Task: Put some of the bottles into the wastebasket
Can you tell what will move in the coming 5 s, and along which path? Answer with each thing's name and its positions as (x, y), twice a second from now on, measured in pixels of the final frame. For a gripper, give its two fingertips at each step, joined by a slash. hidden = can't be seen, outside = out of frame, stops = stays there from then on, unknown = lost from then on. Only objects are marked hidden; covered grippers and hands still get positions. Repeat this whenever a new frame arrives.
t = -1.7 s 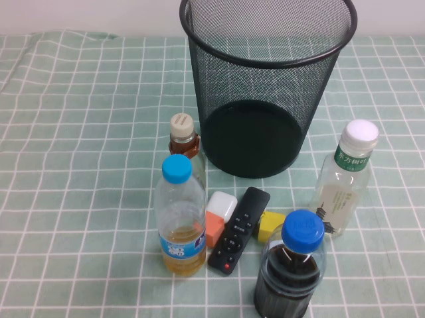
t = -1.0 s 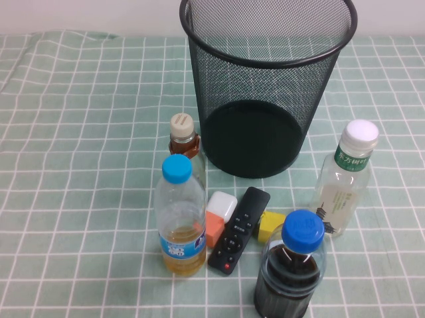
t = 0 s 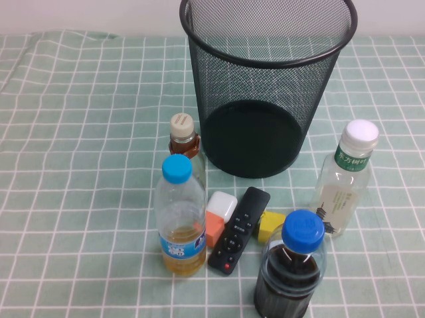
small clear bottle with cream cap and brown neck label: (188, 159) (188, 159) (188, 159) (188, 159) (188, 159) (188, 159) (188, 159) (188, 159) (189, 161) (190, 163) (172, 150)
left gripper: outside outside (76, 91)/(74, 103) (113, 69)/(114, 84) (129, 77)/(137, 102) (159, 82)/(171, 119) (171, 94)/(182, 130) (182, 105)/(191, 139) (188, 112)/(197, 144) (194, 118)/(201, 144) (182, 101)/(189, 122)

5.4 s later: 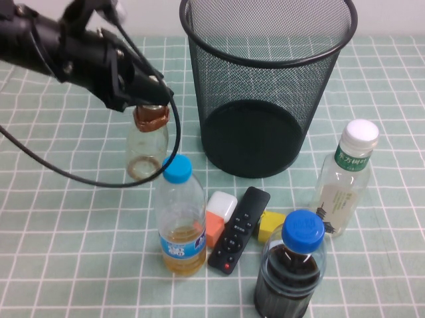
small clear bottle with cream cap and brown neck label: (149, 133) (129, 20) hidden (258, 60) (249, 98) (247, 100) (244, 101) (244, 103) (244, 103) (247, 101) (244, 103)
left gripper: (163, 77)/(173, 97) outside outside (274, 3)/(282, 12) (267, 12)/(282, 24) outside outside outside outside outside outside

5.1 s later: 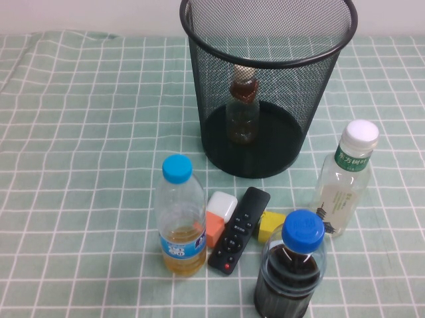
clear tea bottle with white cap and green neck label: (343, 180) (343, 180) (343, 180) (343, 180) (343, 180) (343, 180) (343, 180) (344, 177) (356, 100) (359, 5) (305, 33)
right gripper: outside outside outside outside outside (361, 154)/(415, 132) (334, 138)/(391, 120) (321, 124)/(366, 111) outside outside outside

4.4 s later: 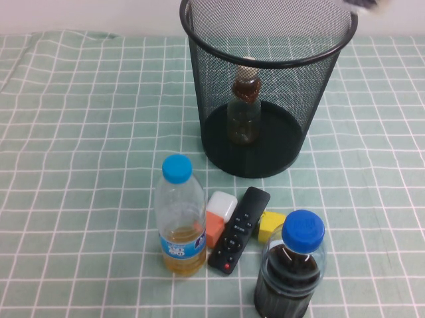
clear tea bottle with white cap and green neck label: (369, 0) (316, 27) (283, 59) (282, 83) (283, 89) (283, 96) (287, 95) stops

